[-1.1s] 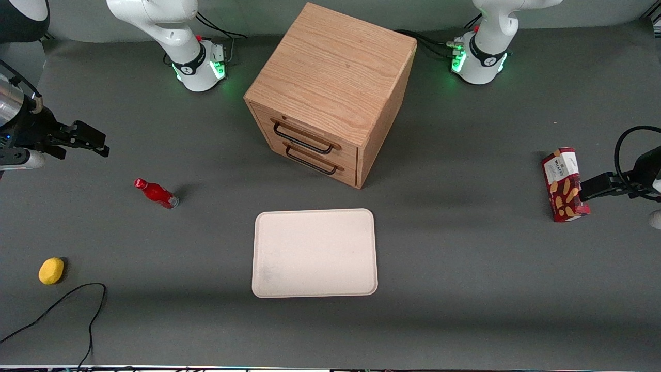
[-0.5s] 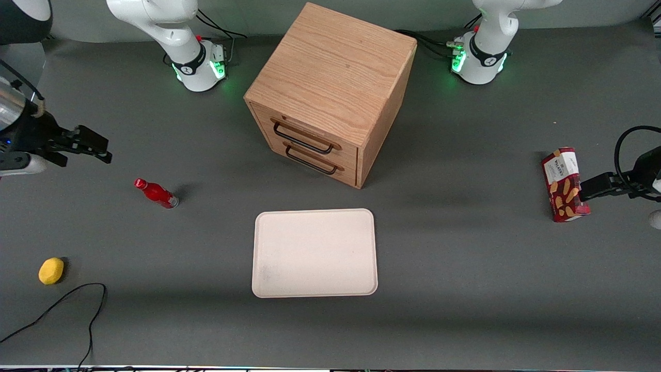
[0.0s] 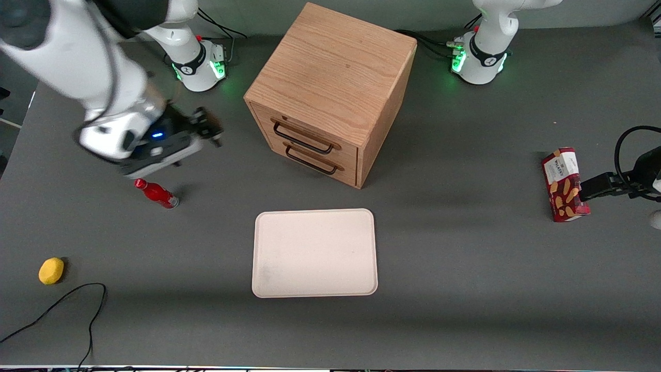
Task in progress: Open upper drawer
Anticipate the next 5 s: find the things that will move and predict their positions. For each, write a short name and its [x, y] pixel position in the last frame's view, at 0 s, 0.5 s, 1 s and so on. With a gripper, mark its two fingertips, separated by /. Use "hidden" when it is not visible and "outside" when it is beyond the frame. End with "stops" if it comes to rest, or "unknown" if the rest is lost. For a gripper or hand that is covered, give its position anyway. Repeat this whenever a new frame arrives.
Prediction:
wooden upper drawer with black handle: [321, 104] [321, 104] [321, 104] [321, 104] [321, 104] [319, 109] [313, 121] [292, 158] [287, 167] stops
gripper: [179, 162]/[217, 144] [248, 155]/[270, 123] [271, 162]/[287, 131] [282, 162]/[296, 131] [286, 166]/[300, 136] [285, 174]/[299, 145] [269, 195]/[284, 166] [248, 230]/[266, 202] [240, 242]/[260, 214] [237, 236]/[256, 207] [147, 232]/[179, 202]

